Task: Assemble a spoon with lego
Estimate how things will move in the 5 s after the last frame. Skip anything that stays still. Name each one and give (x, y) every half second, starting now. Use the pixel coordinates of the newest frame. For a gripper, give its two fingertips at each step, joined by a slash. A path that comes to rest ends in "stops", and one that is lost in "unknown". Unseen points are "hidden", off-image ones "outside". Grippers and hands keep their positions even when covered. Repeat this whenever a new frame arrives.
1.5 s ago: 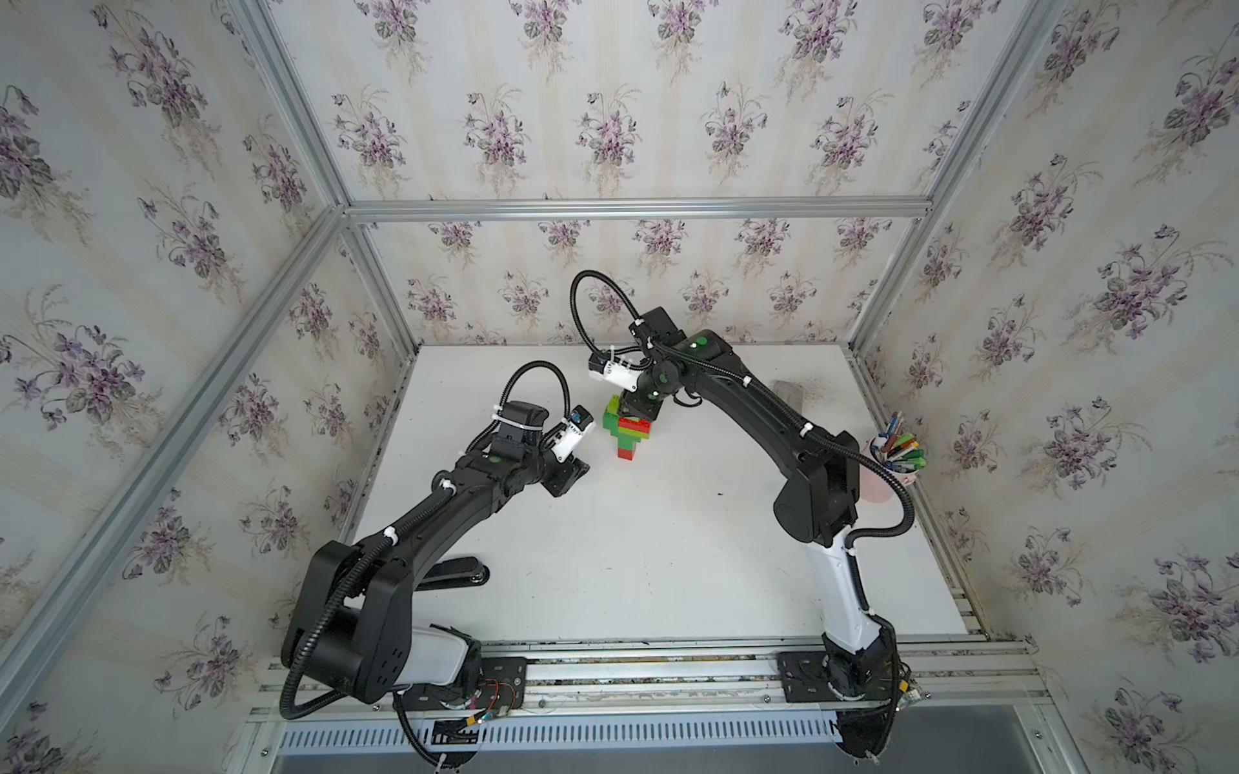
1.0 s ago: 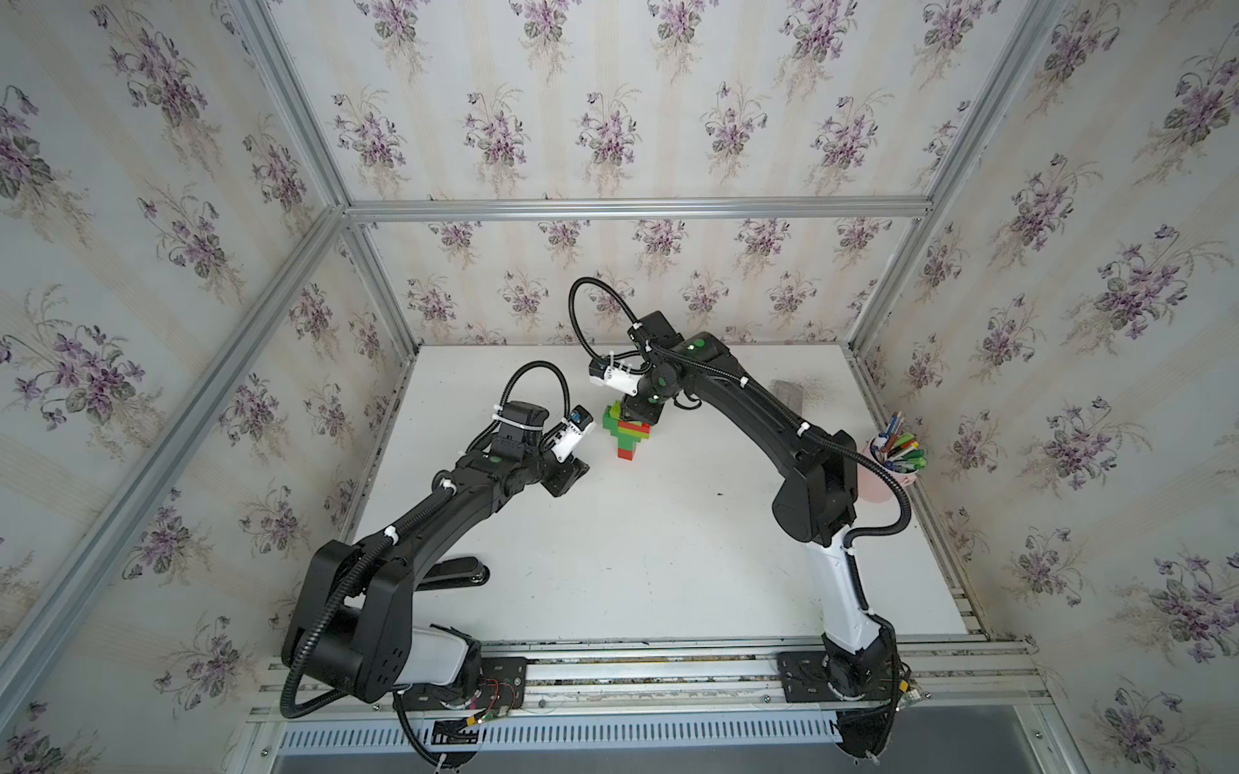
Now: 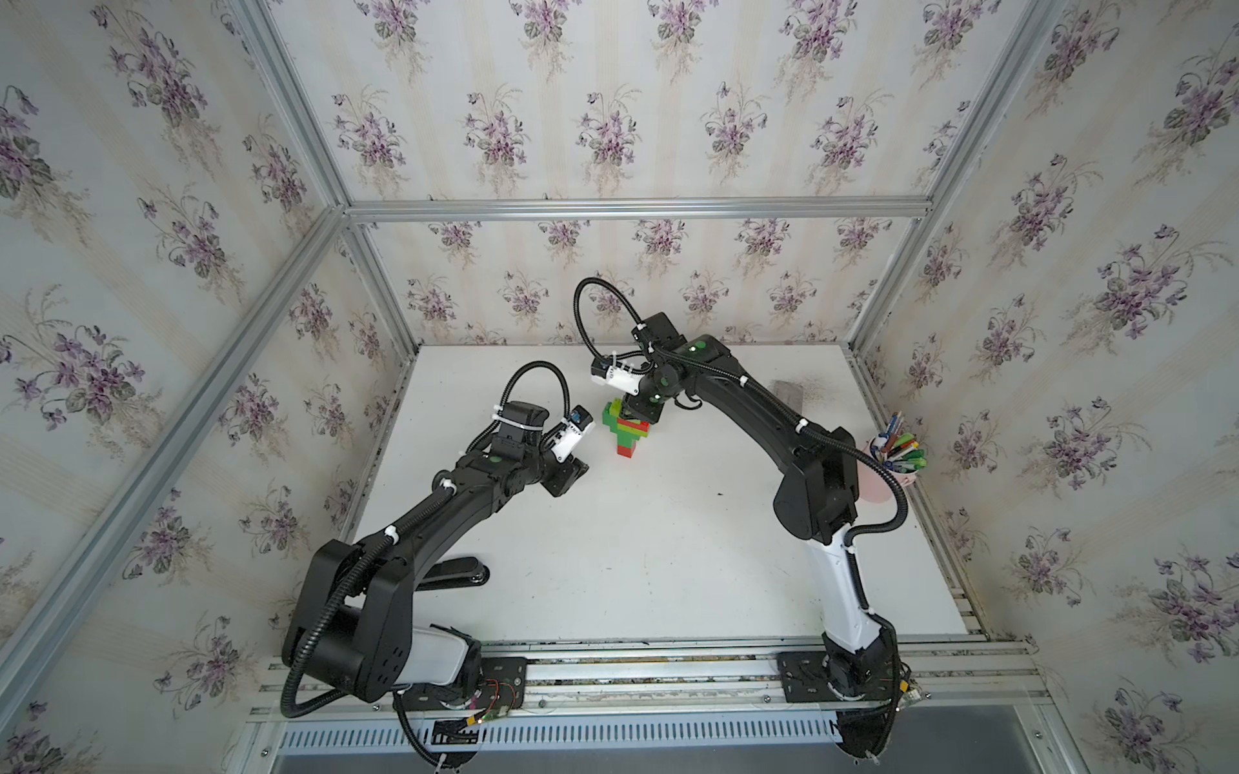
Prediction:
robot's left gripper: (571, 454)/(587, 469) (569, 452)/(585, 468) (566, 454)/(582, 470) (564, 455)/(581, 471) (541, 438)/(565, 455) (506, 452)/(533, 458) (498, 454)/(525, 457) (505, 470)/(520, 471) (523, 479)/(536, 481) (550, 504)/(572, 510) (548, 488)/(577, 494)
robot's right gripper: (626, 418)/(630, 407) (622, 423)/(627, 411) (617, 419)/(622, 408) (621, 418)/(632, 397) (620, 414)/(633, 387) (624, 399)/(640, 367) (634, 401)/(651, 368) (636, 405)/(653, 373) (652, 428)/(668, 397) (668, 457)/(685, 424) (662, 484)/(678, 449)

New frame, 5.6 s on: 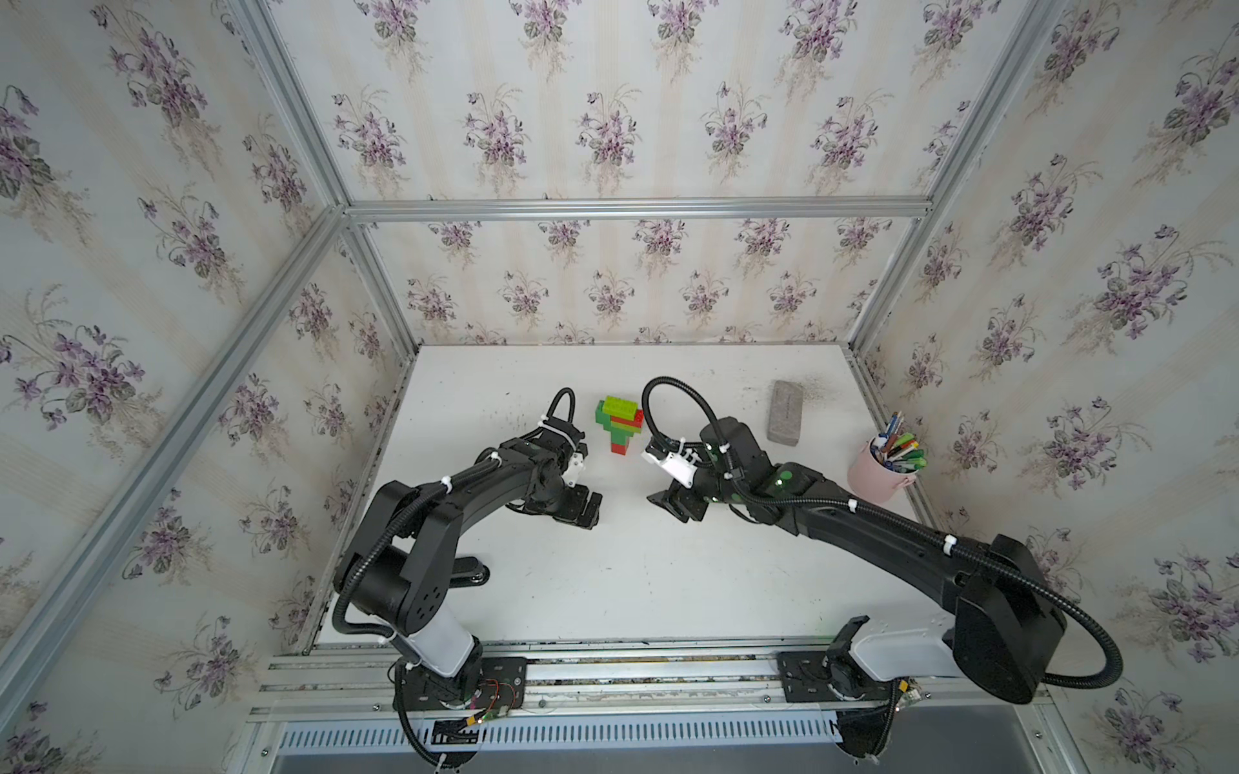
small blue lego brick: hidden hidden hidden (579, 505) (579, 505) (579, 505) (587, 482) (602, 429) (612, 383) (620, 391) (623, 398)
robot's left gripper: (554, 512)/(596, 523) (551, 505)/(594, 512) (569, 502)/(610, 510) (526, 485)/(569, 482) (497, 474)/(541, 467) (495, 473)/(539, 466) (501, 473)/(544, 466) (542, 459)/(581, 462) (569, 442)/(604, 456) stops
robot's right gripper: (649, 499)/(664, 468) (659, 539)/(673, 508) (655, 528)/(668, 497) (614, 531)/(622, 501) (571, 518)/(576, 494) (572, 518)/(576, 496) (576, 508)/(578, 496) (606, 411)/(611, 398) (604, 389)/(609, 377) (614, 398)/(618, 386) (616, 405)/(620, 394)

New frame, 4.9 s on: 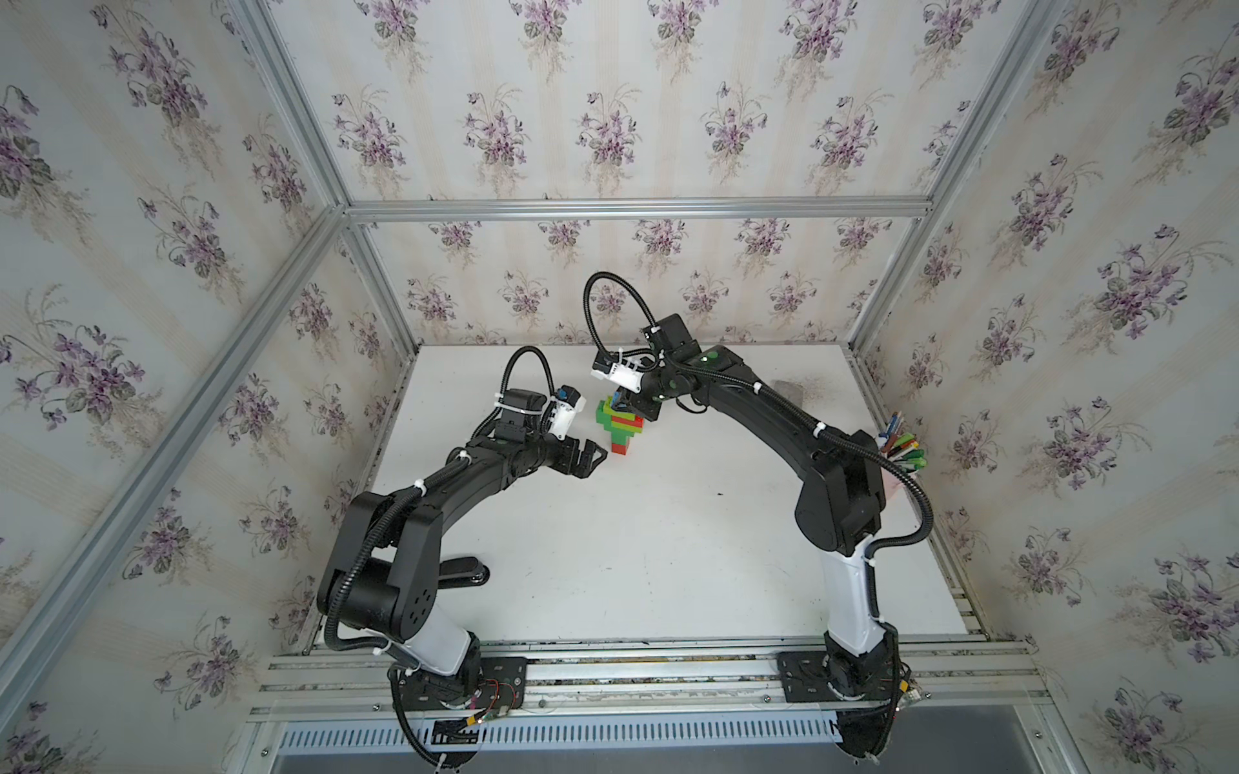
green, red and lime lego assembly: (619, 422) (619, 421) (619, 417) (617, 415) (614, 417) (610, 417) (612, 416) (626, 418) (628, 435) (623, 462) (616, 472)
small blue lego brick: (623, 399) (623, 397) (621, 394) (617, 391) (616, 392) (613, 394) (616, 395) (641, 391) (654, 410) (660, 445) (652, 455)
robot's left gripper: (571, 441)/(606, 455) (572, 441)/(606, 455) (571, 442)/(606, 455) (557, 416)/(592, 418) (556, 425)/(591, 425) (558, 426)/(592, 426) (557, 428)/(592, 428) (549, 417)/(585, 418) (543, 405)/(580, 408) (542, 426)/(580, 427) (546, 434)/(583, 436)
robot's right gripper: (615, 406)/(619, 394) (619, 404)/(623, 392) (617, 406)/(621, 395) (613, 405)/(618, 395) (617, 410)/(625, 395) (615, 416)/(622, 403) (613, 417)/(618, 408) (624, 414)/(630, 405) (645, 463)/(648, 461) (637, 466)/(640, 468) (630, 475)/(633, 478)

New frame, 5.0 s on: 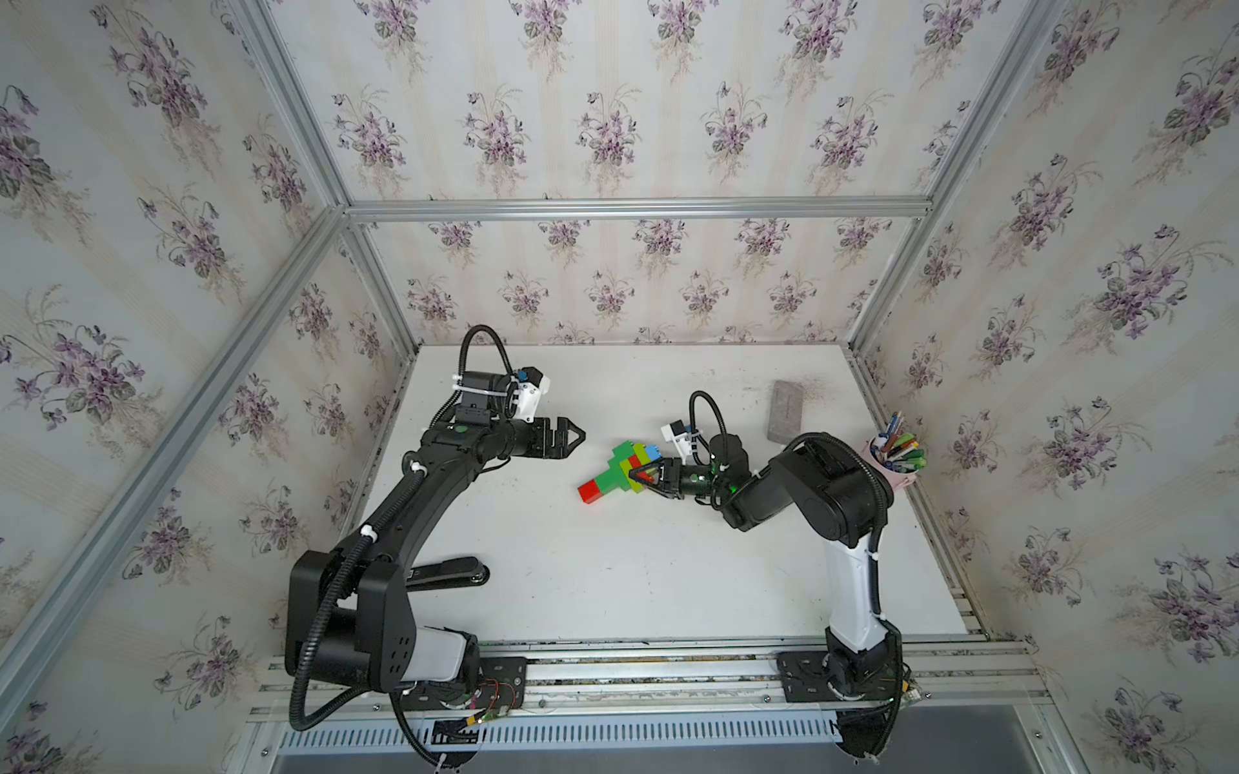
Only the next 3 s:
robot's left gripper: (546, 434)/(583, 436) (547, 440)/(584, 440) (550, 451)/(586, 451) (585, 470)/(619, 469) (611, 502)/(646, 505) (487, 441)/(535, 439) (477, 461)/(523, 460)
robot's right gripper: (630, 475)/(633, 478) (628, 480)/(633, 485) (627, 470)/(642, 479) (654, 458)/(682, 465) (701, 428)/(732, 434) (775, 434)/(822, 439) (810, 450)/(858, 465)

